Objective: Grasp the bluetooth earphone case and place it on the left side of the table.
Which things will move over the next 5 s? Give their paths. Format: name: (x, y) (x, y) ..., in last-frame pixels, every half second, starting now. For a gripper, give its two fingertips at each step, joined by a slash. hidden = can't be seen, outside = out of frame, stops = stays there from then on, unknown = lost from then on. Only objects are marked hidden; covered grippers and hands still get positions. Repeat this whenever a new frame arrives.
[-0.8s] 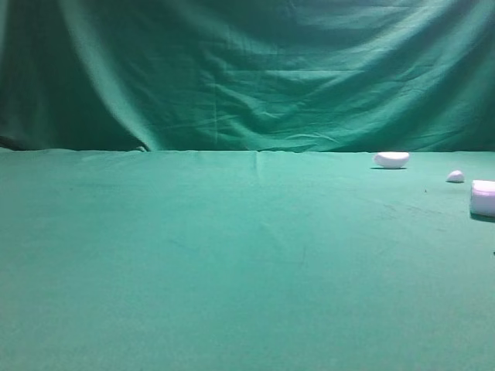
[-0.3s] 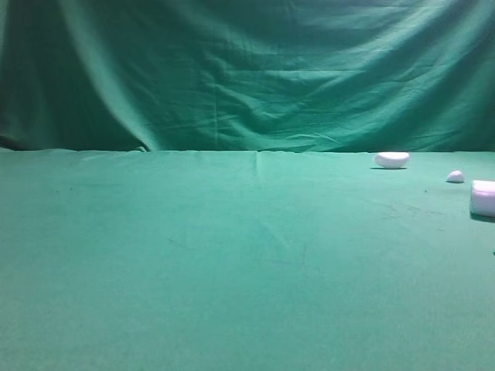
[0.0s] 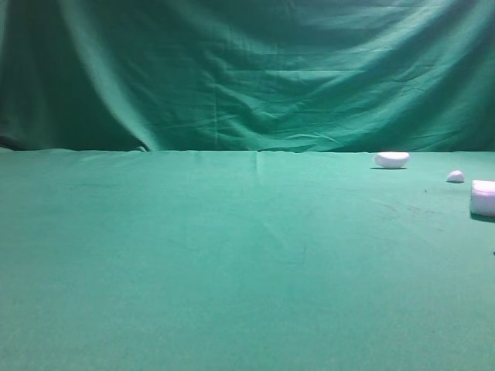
white earphone case: (485, 198) (485, 198) (485, 198) (485, 198) (485, 198) (485, 198) (458, 172) (392, 109) (325, 45) (233, 61) (124, 129)
black robot gripper: outside outside outside outside outside outside (431, 138)/(471, 139) (367, 89)/(410, 91) (303, 39)/(348, 43) (209, 58)/(260, 61) (96, 124)/(153, 122)

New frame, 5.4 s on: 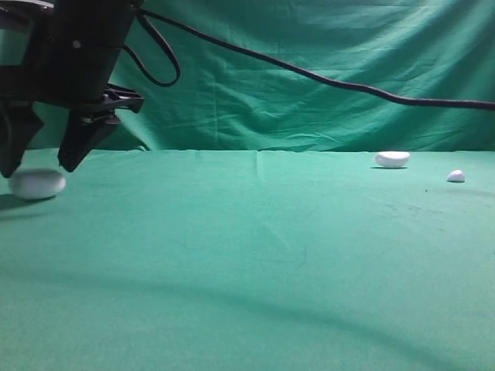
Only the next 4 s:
white earphone case: (36, 184) (26, 187) stops

